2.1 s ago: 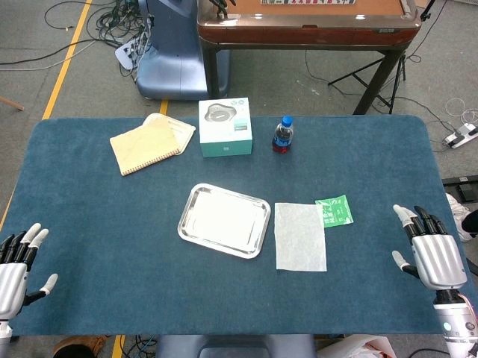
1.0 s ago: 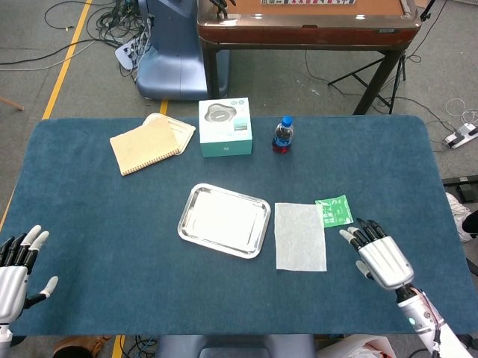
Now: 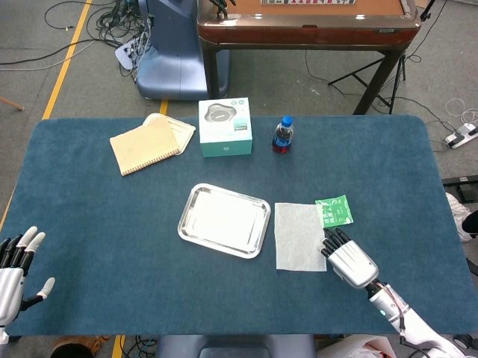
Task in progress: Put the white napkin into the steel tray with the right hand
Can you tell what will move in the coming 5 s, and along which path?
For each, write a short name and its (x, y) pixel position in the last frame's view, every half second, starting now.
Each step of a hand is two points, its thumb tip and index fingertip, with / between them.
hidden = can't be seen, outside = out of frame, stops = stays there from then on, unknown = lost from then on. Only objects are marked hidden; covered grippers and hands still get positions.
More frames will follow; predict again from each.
white napkin: (300, 237) (300, 237) (299, 237) (297, 235) (294, 233) (291, 224) (265, 216) (222, 221) (227, 223) (228, 222) (224, 221)
left robot hand: (53, 279)/(43, 233) (52, 279)/(42, 234) (50, 280)/(41, 234) (50, 280)/(40, 234) (50, 279)/(40, 234) (50, 279)/(41, 234) (49, 280)/(39, 235) (45, 282)/(34, 237) (47, 283)/(37, 237) (48, 283)/(39, 237) (50, 283)/(41, 237)
right robot hand: (332, 266)/(322, 251) (327, 263)/(318, 254) (321, 259)/(315, 252) (316, 255)/(311, 250) (311, 250)/(306, 246) (302, 233)/(298, 228) (274, 215)/(271, 209) (237, 216)/(233, 210) (246, 226)/(242, 220) (247, 227)/(243, 221) (243, 227)/(239, 221)

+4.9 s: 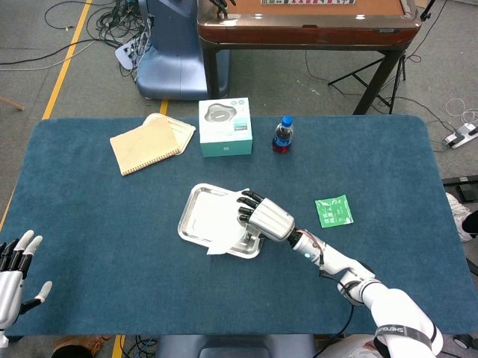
left robot hand: (50, 283)/(41, 237) (49, 283)/(40, 237) (51, 283)/(42, 237) (52, 282)/(43, 237) (53, 282)/(44, 236) (49, 286)/(40, 239) (46, 288)/(36, 242) (41, 289)/(30, 242) (37, 289)/(25, 243) (35, 290)/(22, 245) (32, 292)/(19, 246)
right robot hand: (243, 227)/(240, 222) (241, 227)/(237, 221) (252, 224)/(235, 206) (266, 217)/(241, 189) (270, 208)/(248, 179) (264, 213)/(239, 189) (254, 216)/(228, 195) (249, 217)/(227, 201) (243, 215)/(222, 197) (237, 216)/(216, 198) (230, 221)/(208, 204)

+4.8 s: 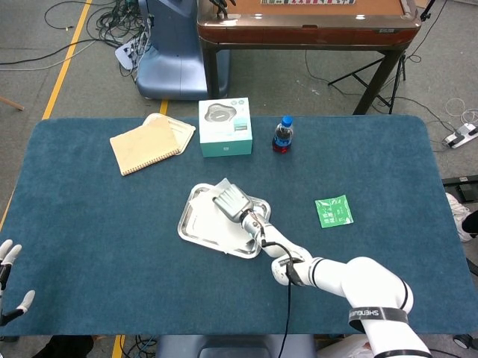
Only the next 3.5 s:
right robot hand: (234, 218)/(212, 201) (225, 226)/(203, 210) (224, 236)/(201, 223) (238, 249)/(214, 239) (252, 258)/(229, 248) (258, 257)/(236, 246) (259, 257)/(237, 246) (266, 243)/(243, 226)

